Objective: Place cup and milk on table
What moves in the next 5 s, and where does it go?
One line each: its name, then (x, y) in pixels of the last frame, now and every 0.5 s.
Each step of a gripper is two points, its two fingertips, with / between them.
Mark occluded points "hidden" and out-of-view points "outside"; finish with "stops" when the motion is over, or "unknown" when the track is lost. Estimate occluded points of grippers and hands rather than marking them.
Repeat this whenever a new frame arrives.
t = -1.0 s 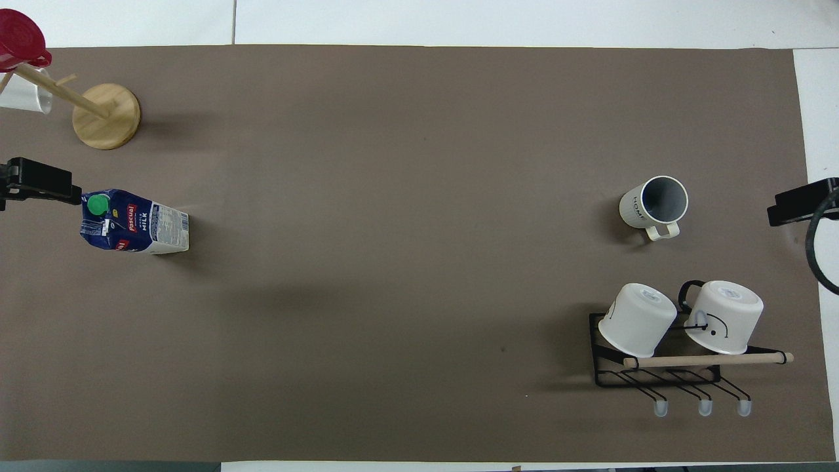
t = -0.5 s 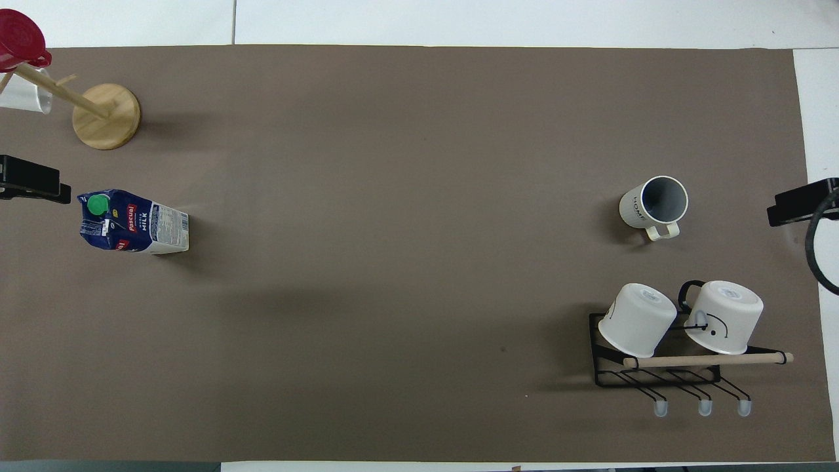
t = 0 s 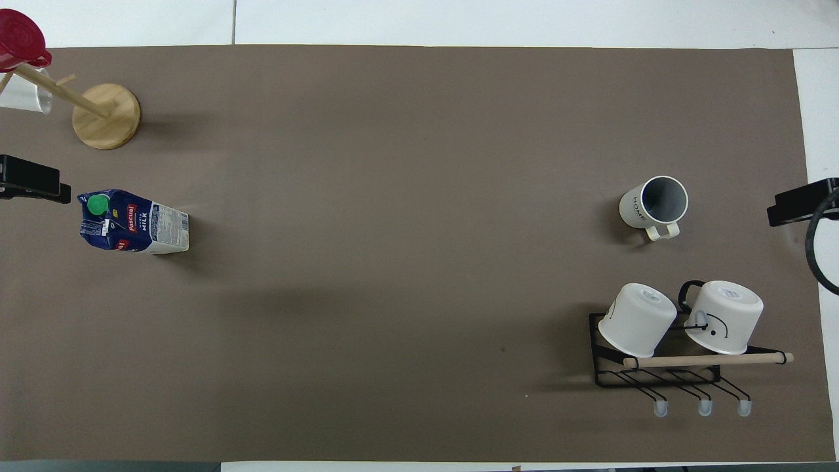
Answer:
blue and white milk carton: (135, 223) (135, 223) (135, 223) (135, 223) (135, 223) (135, 223) (135, 222) (126, 214) (102, 219) (116, 214) (204, 199)
white mug with grey interior: (654, 206) (654, 206) (654, 206) (654, 206) (654, 206) (655, 206) (658, 203) (599, 178) (500, 202) (492, 221) (475, 228)
robot's left gripper: (61, 194)/outside (64, 194)/outside (69, 187)/outside (111, 188)/(49, 194) (127, 197)/(71, 204) (130, 204)/(75, 211) (125, 199)/(80, 205) (107, 197)/(82, 200) (77, 202)/(50, 206) (82, 199)/(54, 202) (181, 180)/(154, 184)
robot's right gripper: outside/(775, 216) outside/(775, 216) (821, 199)/(749, 207) (764, 171)/(711, 191) (714, 174)/(671, 196) (693, 189)/(667, 205) (681, 191)/(679, 192) (621, 164)/(619, 165) (522, 191)/(520, 192) (516, 210)/(514, 211) (496, 220)/(494, 221)

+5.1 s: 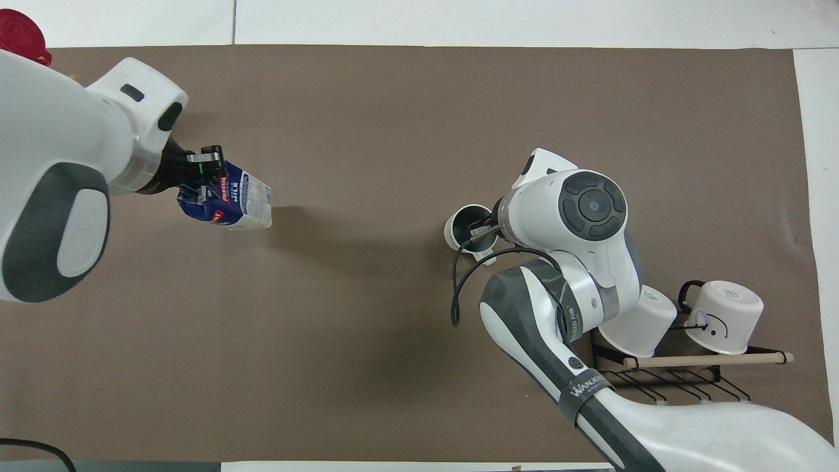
blue and white milk carton: (225, 195) (320, 207) (387, 212) (409, 212) hidden hidden hidden (409, 214) stops
robot's left gripper: (209, 175)/(182, 180) (318, 186)/(292, 192) (390, 195)/(366, 202) (419, 195)/(395, 201) (419, 205)/(396, 210) (424, 204)/(390, 211) (405, 192)/(346, 207) (274, 185)/(209, 196) (143, 184)/(74, 190) (84, 187)/(10, 193) (69, 197)/outside
robot's right gripper: (493, 221)/(491, 222) (512, 212)/(482, 223) (623, 176)/(569, 184) (744, 190)/(681, 188) outside/(798, 191) outside/(794, 187) outside/(799, 186) outside/(798, 186) outside/(795, 187) outside/(784, 192) outside/(778, 189)

